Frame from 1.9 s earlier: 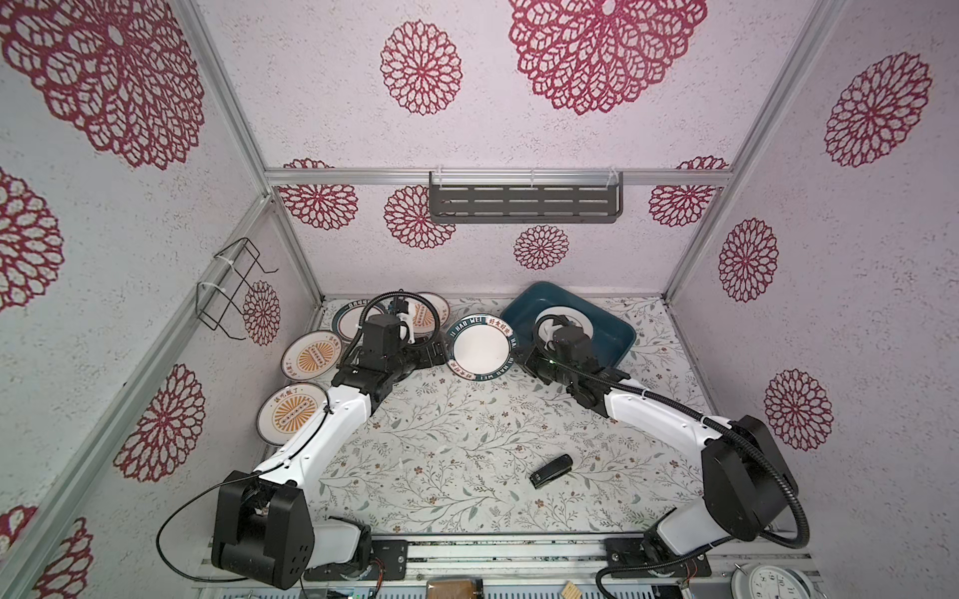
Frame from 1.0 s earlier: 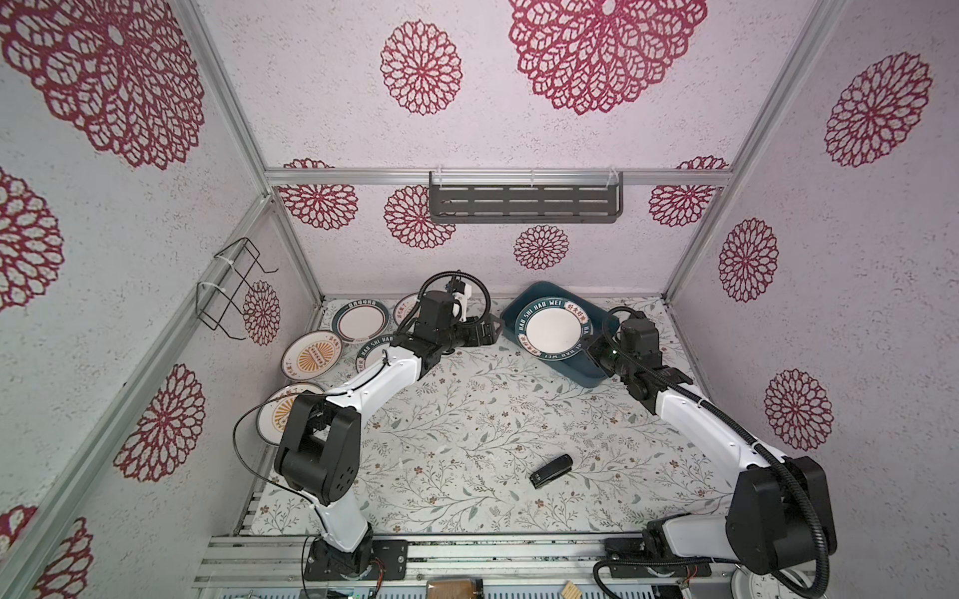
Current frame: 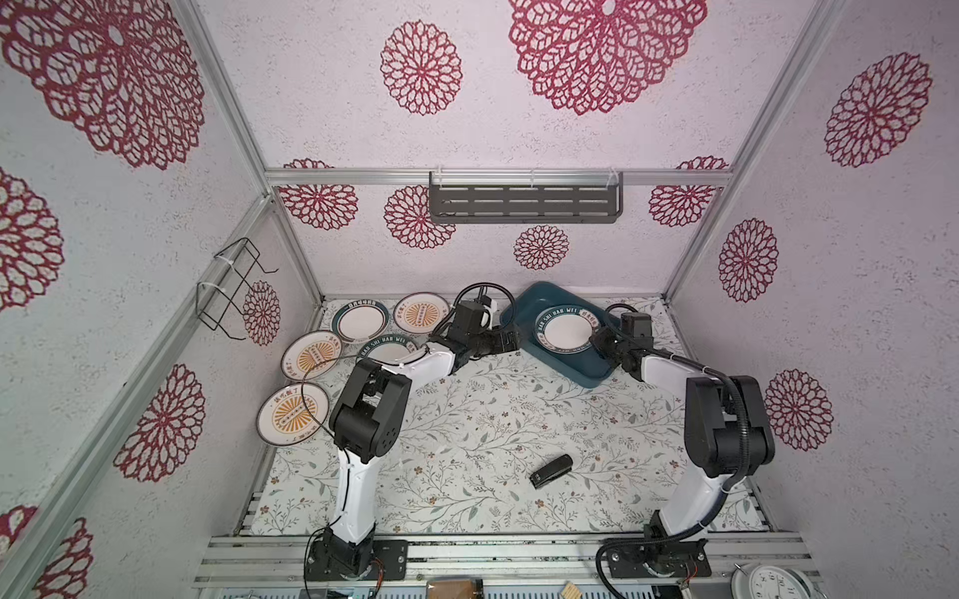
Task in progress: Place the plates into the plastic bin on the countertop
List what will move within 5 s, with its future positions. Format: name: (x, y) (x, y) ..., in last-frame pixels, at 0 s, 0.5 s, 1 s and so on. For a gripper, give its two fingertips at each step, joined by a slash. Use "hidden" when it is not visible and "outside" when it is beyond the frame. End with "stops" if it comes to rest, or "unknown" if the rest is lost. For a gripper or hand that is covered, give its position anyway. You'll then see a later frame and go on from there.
robot's left gripper: (502, 342)/(528, 336) (499, 343)/(525, 336) (496, 346)/(523, 338) (495, 347)/(522, 341) (488, 349)/(517, 343) (470, 351)/(501, 346) (415, 367)/(445, 354) (365, 397)/(392, 373) (361, 408)/(381, 382) (366, 400)/(380, 378) (368, 383)/(374, 370)
robot's right gripper: (593, 337)/(594, 339) (591, 333)/(591, 334) (590, 331)/(591, 333) (588, 333)/(591, 337) (583, 326)/(596, 343) (572, 308)/(595, 330) (522, 311)/(549, 324) (456, 352)/(481, 353) (435, 372)/(459, 367) (423, 362)/(447, 357) (435, 346)/(458, 348)

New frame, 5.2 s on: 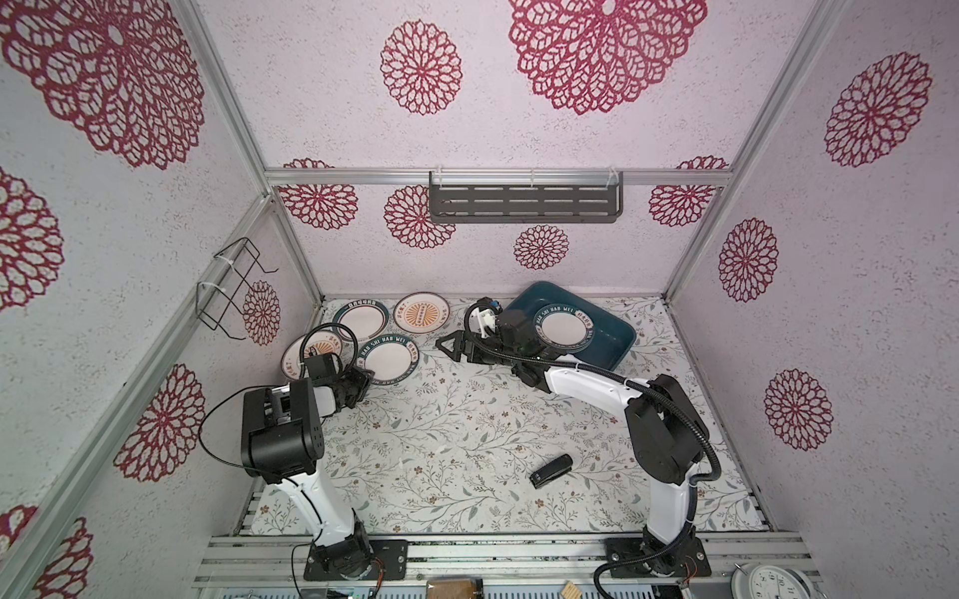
green-rimmed lettered plate: (387, 359) (391, 358) (405, 353) (444, 341) (481, 331) (488, 327) (494, 329) (512, 331) (536, 328) (560, 325) (568, 325)
robot's left gripper: (369, 383)/(373, 373) (372, 376)/(373, 374) (380, 374)/(381, 372) (422, 354)/(423, 352) (457, 342)/(458, 341) (460, 340)/(462, 338) (454, 343)/(474, 325) (451, 324)/(478, 318) (490, 321)/(517, 320) (508, 326)/(536, 325) (508, 328)/(537, 328)
robot's right gripper: (436, 344)/(459, 347) (448, 357)/(472, 363) (478, 353)/(500, 361) (494, 345)/(513, 354) (501, 341)/(513, 348) (514, 339)/(517, 341) (520, 342)/(521, 343) (536, 346)/(537, 348) (568, 337)/(569, 339) (589, 334)/(590, 336) (588, 337)/(589, 338)

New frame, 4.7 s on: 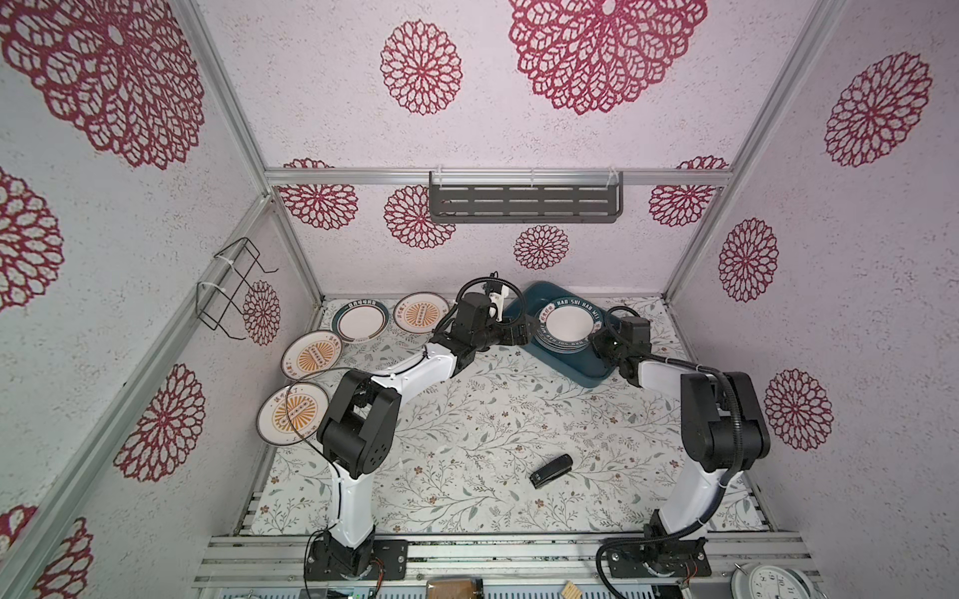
robot's left gripper: (512, 323)/(540, 323) (508, 325)/(537, 325) (504, 324)/(534, 325) (492, 322)/(524, 323) (473, 331)/(507, 331) (412, 334)/(438, 316) (395, 349)/(410, 325) (397, 340)/(408, 319) (404, 329)/(411, 316) (407, 327)/(408, 325) (412, 335)/(413, 333)
robot's right gripper: (590, 335)/(591, 337) (588, 334)/(588, 336) (582, 327)/(588, 337) (571, 324)/(585, 343) (569, 314)/(591, 338) (515, 307)/(538, 313) (464, 319)/(487, 316) (456, 321)/(477, 320) (458, 319)/(482, 320) (469, 322)/(495, 325) (495, 325)/(522, 331)

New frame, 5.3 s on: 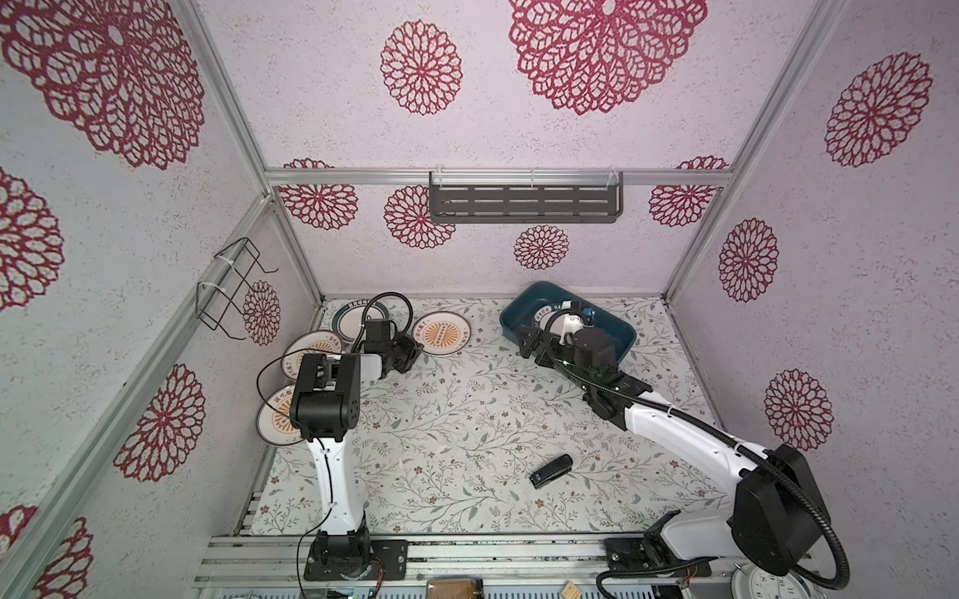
orange sunburst plate: (441, 332) (472, 331) (498, 330) (500, 331) (504, 337) (522, 337) (544, 332) (562, 325) stops
robot's left gripper: (423, 347)/(423, 345) (445, 332)/(446, 330) (473, 341)/(474, 339) (474, 340)/(475, 338) (460, 345)/(478, 328) (468, 342)/(495, 338) (493, 335)/(523, 345) (504, 327)/(536, 340) (502, 322)/(535, 335) (497, 320)/(531, 332) (484, 326)/(520, 336)
robot's right gripper: (517, 330)/(546, 338) (530, 333)/(555, 345) (521, 334)/(537, 344) (528, 335)/(529, 337) (531, 343)/(533, 344) (545, 348)/(546, 349) (570, 344)/(571, 346) (586, 330)/(587, 332) (585, 326)/(586, 328) (583, 323)/(589, 334) (578, 316)/(593, 337)

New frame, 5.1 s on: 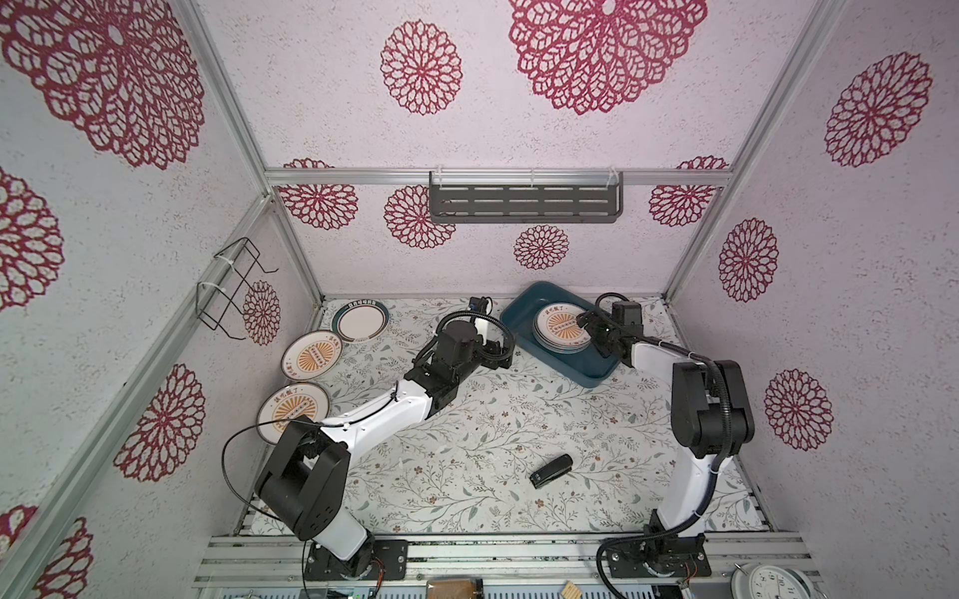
orange sunburst plate: (294, 412) (294, 412) (294, 412) (294, 412) (294, 412) (294, 411) (294, 408) (291, 402) (294, 396) (335, 382) (412, 313)
robot's left gripper: (481, 326)/(517, 336) (451, 335)/(488, 338) (393, 348)/(425, 333) (349, 406)/(367, 374) (312, 441)/(315, 402) (308, 453)/(305, 418) (303, 436)/(297, 411) (305, 432)/(301, 425) (302, 426)/(301, 424) (343, 415)/(343, 413) (404, 331)/(405, 328)
robot's right gripper: (579, 316)/(595, 338) (570, 317)/(593, 339) (525, 321)/(548, 332) (509, 321)/(530, 329) (501, 320)/(521, 326) (489, 323)/(506, 327) (489, 317)/(506, 322) (491, 316)/(509, 322) (491, 317)/(510, 323) (492, 318)/(511, 324) (506, 325)/(526, 333)

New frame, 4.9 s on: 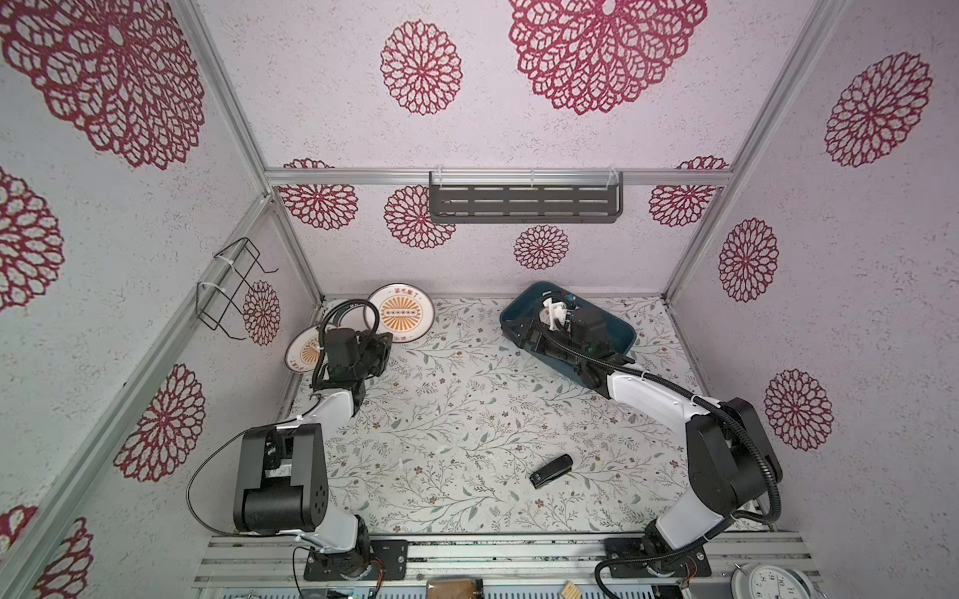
orange sunburst plate: (399, 313) (498, 316) (513, 318) (518, 321) (521, 325) (542, 322) (562, 320) (569, 320) (565, 322) stops
robot's left gripper: (391, 338)/(391, 335) (477, 331)/(478, 329) (494, 331)/(495, 329) (496, 334)/(498, 332) (489, 339)/(505, 321) (462, 333)/(487, 325) (481, 329)/(511, 332) (482, 322)/(514, 326) (478, 321)/(512, 324) (467, 328)/(502, 330) (456, 329)/(491, 329)
robot's right gripper: (503, 326)/(523, 333) (538, 319)/(558, 331) (545, 324)/(557, 332) (547, 326)/(550, 329) (549, 330)/(550, 331) (565, 333)/(566, 334) (592, 332)/(593, 333) (590, 329)/(590, 330) (586, 323)/(591, 333) (578, 318)/(591, 338) (582, 314)/(604, 339)

